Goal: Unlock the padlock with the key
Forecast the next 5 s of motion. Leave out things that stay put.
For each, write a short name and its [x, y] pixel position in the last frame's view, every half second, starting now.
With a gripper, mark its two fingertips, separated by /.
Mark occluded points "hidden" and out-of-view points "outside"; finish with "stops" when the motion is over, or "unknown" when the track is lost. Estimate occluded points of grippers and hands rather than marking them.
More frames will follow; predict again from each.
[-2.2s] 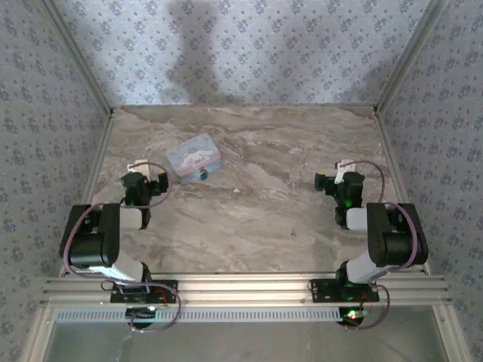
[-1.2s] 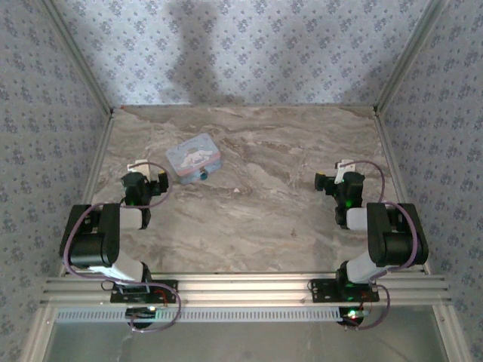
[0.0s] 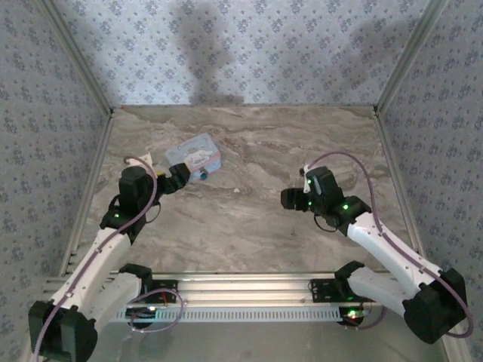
small metal key: [293, 233] hidden hidden hidden hidden hidden hidden [275, 190] [249, 187] [240, 185] [237, 184]
robot's left gripper: [164, 174]/[184, 166] [192, 188]/[213, 183] [191, 187]/[212, 182] [191, 187]/[212, 182] [191, 186]/[211, 182] [191, 187]/[212, 183] [194, 185]/[214, 179] [211, 183]/[226, 173] [225, 186]/[231, 167] [237, 187]/[241, 170] [237, 184]/[239, 172]
robot's right gripper: [285, 195]/[304, 195] [286, 231]/[300, 229] [289, 236]/[299, 234] [289, 236]/[297, 234] [290, 236]/[296, 235] [295, 235]/[295, 235] [291, 215]/[292, 215] [276, 195]/[276, 195] [252, 188]/[252, 187] [241, 186]/[241, 185] [238, 187]/[239, 186]

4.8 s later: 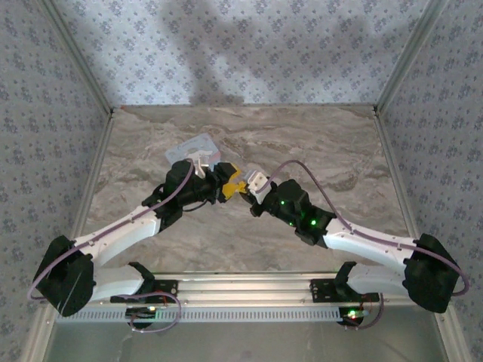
small metal key: [238, 184] [236, 183] [237, 182] [233, 172] [234, 161] [239, 158] [239, 157] [238, 157] [237, 159] [238, 161] [260, 169]
robot's left gripper: [237, 185]/[240, 171] [237, 183]/[238, 175] [237, 180]/[237, 178] [236, 179]/[236, 178] [231, 158]/[231, 158] [235, 156]/[235, 156] [234, 154]/[234, 153] [234, 153]/[234, 153] [233, 152]/[234, 152] [234, 153]/[234, 153] [199, 151]/[221, 146]
robot's right gripper: [239, 186]/[239, 185] [237, 188]/[237, 188] [239, 191]/[239, 191] [242, 190]/[245, 186] [246, 184]/[255, 174] [241, 168]/[245, 165] [236, 170]/[238, 169] [235, 167]/[237, 166] [235, 165]/[236, 165] [240, 165]/[240, 165] [263, 176]/[264, 176]

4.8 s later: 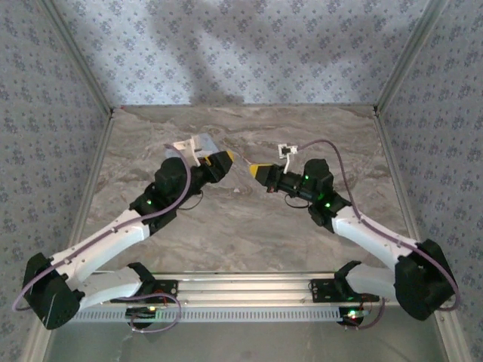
light blue tin box: [194, 158] [194, 158] [194, 158] [196, 159] [214, 166] [230, 178] [237, 184] stops
small blue padlock: hidden [203, 175] [203, 175] [204, 176] [211, 183] [223, 197] [226, 201] stops
small metal key: [247, 161] [276, 179] hidden hidden hidden [311, 186] [299, 186] [265, 183] [240, 181] stops
robot's left gripper: [220, 155]/[230, 152] [190, 160]/[216, 157] [199, 151]/[224, 153] [208, 152]/[231, 157] [223, 165]/[246, 173] [240, 182]/[263, 193] [241, 187]/[265, 198] [202, 198]/[225, 203] [206, 205]/[222, 208] [216, 206]/[227, 209] [219, 203]/[229, 207]
robot's right gripper: [251, 168]/[251, 168] [276, 182]/[277, 182] [284, 188]/[284, 188] [292, 189]/[292, 189] [304, 189]/[304, 189] [313, 190]/[313, 190] [305, 187]/[305, 187] [263, 191]/[264, 191] [240, 182]/[240, 182] stops

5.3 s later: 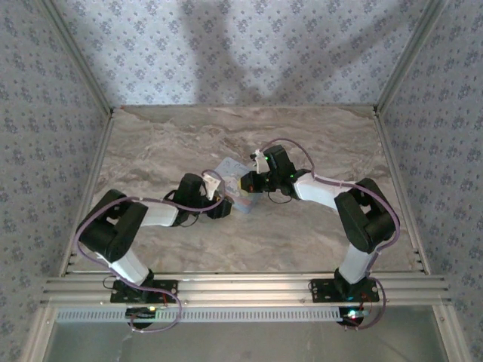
light blue tin box: [237, 185] [239, 183] [240, 183] [242, 184] [243, 184] [245, 182] stops
small metal key: [238, 182] [239, 181] [242, 182] [246, 184] [251, 190] [256, 210] [253, 210] [253, 209] [252, 207] stops
robot's left gripper: [223, 202]/[232, 206] [227, 201]/[234, 203] [230, 202]/[236, 204] [233, 203]/[237, 204] [235, 206]/[238, 205] [238, 204]/[241, 203] [241, 203]/[245, 201] stops
robot's right gripper: [240, 185]/[240, 185] [240, 184]/[241, 184] [241, 183]/[241, 183] [241, 185]/[241, 185] [256, 194]/[256, 193] [258, 214]/[259, 214] [253, 214]/[253, 213] [253, 212]/[254, 212] [252, 210]/[252, 210] stops

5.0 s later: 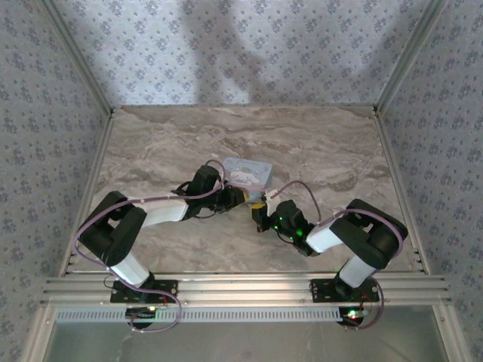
robot's left gripper: [243, 202]/[246, 200] [243, 202]/[246, 200] [243, 201]/[246, 199] [243, 200]/[247, 198] [244, 200]/[247, 198] [243, 199]/[246, 197] [242, 197]/[245, 195] [242, 197]/[246, 194] [242, 204]/[249, 199] [227, 203]/[242, 192] [229, 205]/[238, 194]
robot's right gripper: [252, 207]/[252, 207] [252, 207]/[252, 207] [252, 207]/[252, 207] [252, 205]/[253, 205] [252, 204]/[253, 204] [251, 203]/[251, 203] [247, 199]/[248, 199] [248, 198]/[248, 198] [247, 207]/[248, 207] [246, 208]/[246, 208] [241, 207]/[242, 208]

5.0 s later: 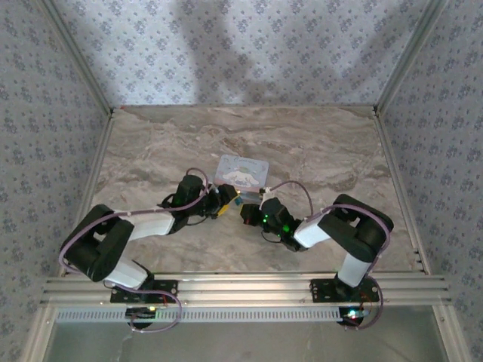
robot's left gripper: [229, 205]/[238, 194] [232, 206]/[239, 195] [235, 205]/[239, 199] stops
robot's right gripper: [241, 207]/[242, 208] [239, 207]/[239, 208] [239, 206]/[239, 207] [239, 206]/[239, 206] [240, 204]/[245, 207] [254, 197]/[265, 196] [253, 205]/[268, 187] [247, 221]/[254, 202] [242, 215]/[247, 203] [241, 208]/[244, 203] [242, 207]/[243, 204]

